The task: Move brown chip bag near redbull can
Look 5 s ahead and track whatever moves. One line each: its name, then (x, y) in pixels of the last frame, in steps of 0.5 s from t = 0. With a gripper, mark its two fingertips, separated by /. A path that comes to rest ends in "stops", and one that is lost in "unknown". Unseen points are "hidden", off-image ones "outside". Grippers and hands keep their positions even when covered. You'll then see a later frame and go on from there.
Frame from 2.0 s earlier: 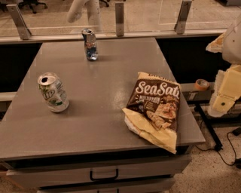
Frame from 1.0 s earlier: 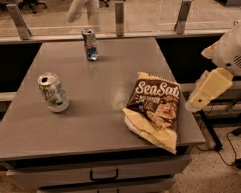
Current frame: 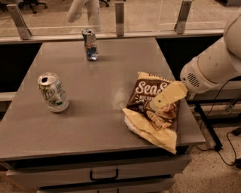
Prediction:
brown chip bag: (154, 111) (154, 111) (154, 111) (153, 109) (152, 103) (147, 87) (142, 70) (131, 59) (121, 52) (117, 51) (117, 54)
robot gripper with yellow fingers: (153, 106)/(183, 74) (149, 106)/(180, 80) (145, 104)/(175, 82) (145, 104)/(166, 89) (148, 101)/(160, 93) (147, 84)/(156, 79) (146, 68)/(151, 64) (135, 55)/(141, 52) (126, 48)/(131, 46) (120, 47)/(128, 44) (115, 49)/(131, 45)

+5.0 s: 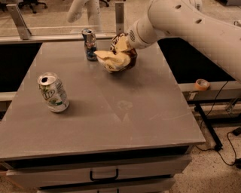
brown chip bag: (117, 54) (120, 59) (121, 61) (121, 61) (121, 61) (121, 61) (121, 61) (118, 59) (115, 57) stops
robot gripper with yellow fingers: (115, 49)/(131, 45) (113, 51)/(142, 39) (130, 46)/(162, 31) (148, 49)/(180, 33) (150, 64)/(170, 53) (149, 72)/(156, 66) (141, 72)/(145, 69) (132, 71)/(135, 68) (124, 70)/(126, 67) (126, 70)/(129, 66) (144, 65)/(146, 61)

